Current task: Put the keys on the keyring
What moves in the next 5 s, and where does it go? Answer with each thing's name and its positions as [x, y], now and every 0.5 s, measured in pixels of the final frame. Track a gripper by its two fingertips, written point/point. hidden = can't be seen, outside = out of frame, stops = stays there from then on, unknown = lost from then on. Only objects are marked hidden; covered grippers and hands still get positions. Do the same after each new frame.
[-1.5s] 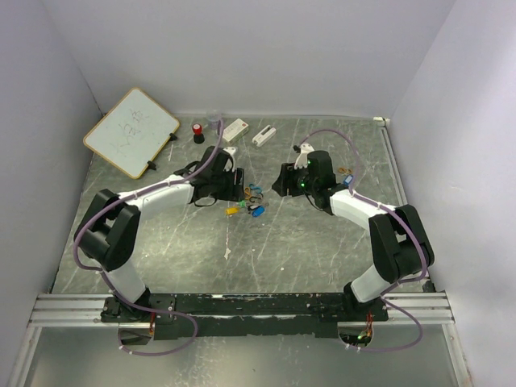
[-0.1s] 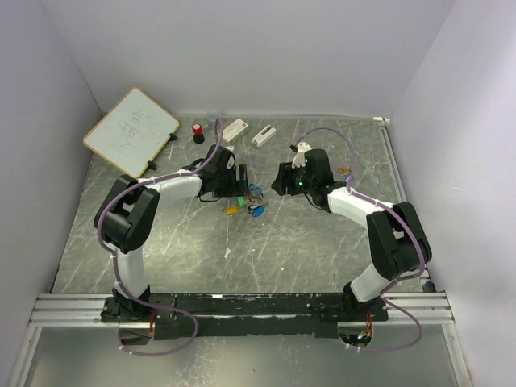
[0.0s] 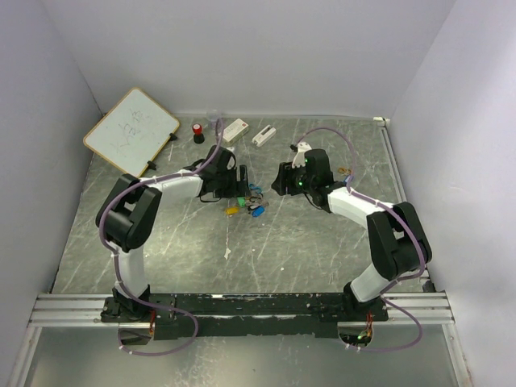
robot's left gripper: [233, 196]/[251, 195] [233, 194]/[251, 192] [232, 186]/[249, 183] [226, 189]/[243, 185] [228, 191]/[244, 187] [236, 193]/[251, 189] [237, 188]/[253, 183] [234, 185]/[249, 180] [228, 187]/[246, 186] stops

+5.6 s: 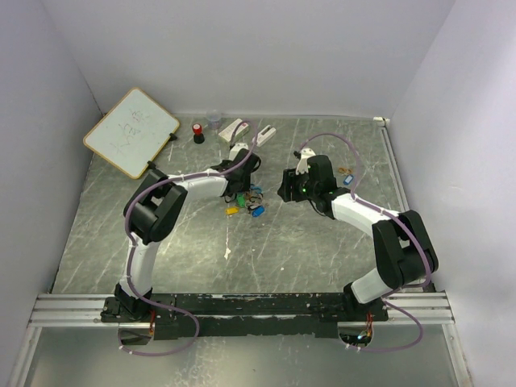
robot's left gripper: [232, 185]/[244, 186] [232, 187]/[242, 187] [230, 188]/[242, 189] [234, 189]/[234, 189] [232, 192]/[232, 192] [229, 183]/[229, 183] [212, 188]/[212, 188] [210, 191]/[210, 191] [210, 191]/[210, 191] [210, 192]/[210, 192] [204, 193]/[204, 193]
robot's right gripper: [279, 192]/[290, 189] [278, 192]/[290, 189] [278, 192]/[290, 189] [278, 192]/[290, 189] [277, 194]/[287, 191] [258, 194]/[268, 190] [240, 199]/[250, 194] [240, 205]/[249, 200] [239, 203]/[246, 199] [237, 206]/[244, 202] [227, 211]/[234, 207]

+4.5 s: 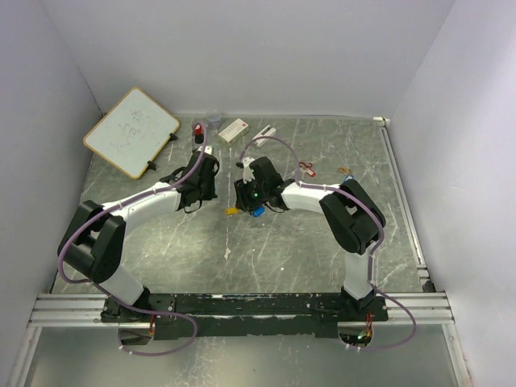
robot's right gripper: [236, 207]/[244, 203] [226, 211]/[233, 207] [228, 208]/[236, 203] [231, 210]/[238, 205] [233, 209]/[237, 207] [235, 207]/[235, 207] [233, 203]/[237, 200] [231, 205]/[238, 200] [231, 208]/[237, 203] [233, 207]/[236, 204] [238, 201]/[239, 201]

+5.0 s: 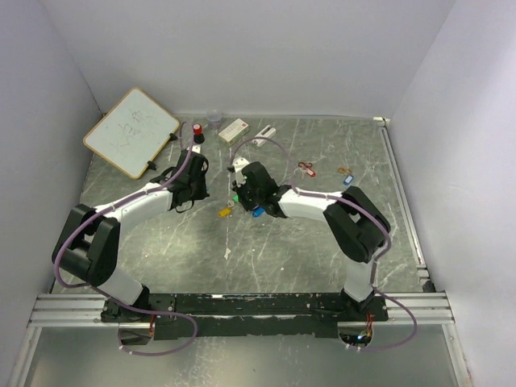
green-tagged key: [236, 198] [243, 194] [250, 191] [252, 189] stops
robot's left gripper: [203, 192]/[203, 192] [219, 179]/[219, 179] [241, 181]/[241, 181] [246, 181]/[246, 181] [248, 184]/[248, 184] stops
robot's right gripper: [239, 200]/[240, 200] [258, 189]/[258, 188] [257, 189]/[257, 189] [255, 187]/[256, 187] [256, 186]/[256, 185] stops

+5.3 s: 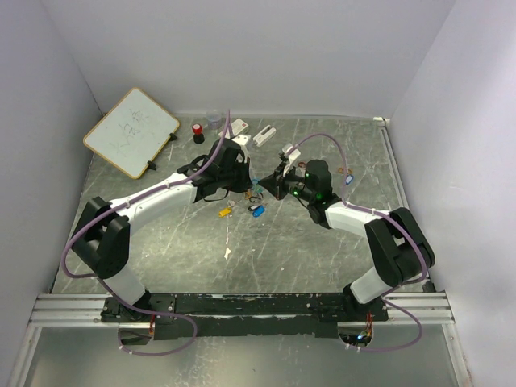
green-tagged key: [257, 188] [259, 187] [271, 180] hidden hidden hidden hidden hidden [350, 194] stops
blue carabiner keyring: [255, 181] [257, 183] [273, 183] hidden hidden hidden hidden hidden [347, 191] stops
robot's left gripper: [252, 186]/[252, 186] [250, 185]/[255, 186] [235, 181]/[258, 183] [232, 181]/[256, 183] [232, 181]/[256, 183] [232, 181]/[256, 183] [232, 183]/[256, 184] [227, 190]/[249, 191] [219, 206]/[240, 206] [223, 202]/[244, 202] [234, 192]/[254, 191]
robot's right gripper: [259, 182]/[260, 181] [261, 180]/[262, 180] [271, 178]/[272, 177] [302, 169]/[303, 169] [330, 183]/[331, 183] [340, 187]/[351, 194] [313, 175]/[334, 182] [264, 189]/[279, 187] [262, 191]/[277, 188] [262, 188]/[278, 185] [278, 182]/[294, 181]

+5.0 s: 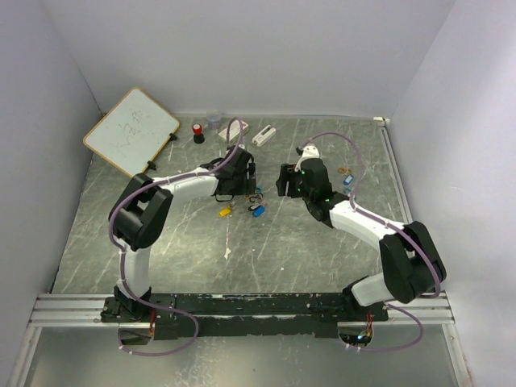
robot's left gripper: [234, 192]/[254, 191] [236, 192]/[254, 192] [239, 191]/[254, 192] [238, 191]/[251, 192] [237, 191]/[247, 192] [236, 193]/[244, 193] [237, 191]/[246, 192] [235, 191]/[248, 192] [235, 194]/[245, 195] [239, 196]/[239, 196] [236, 197]/[236, 197]

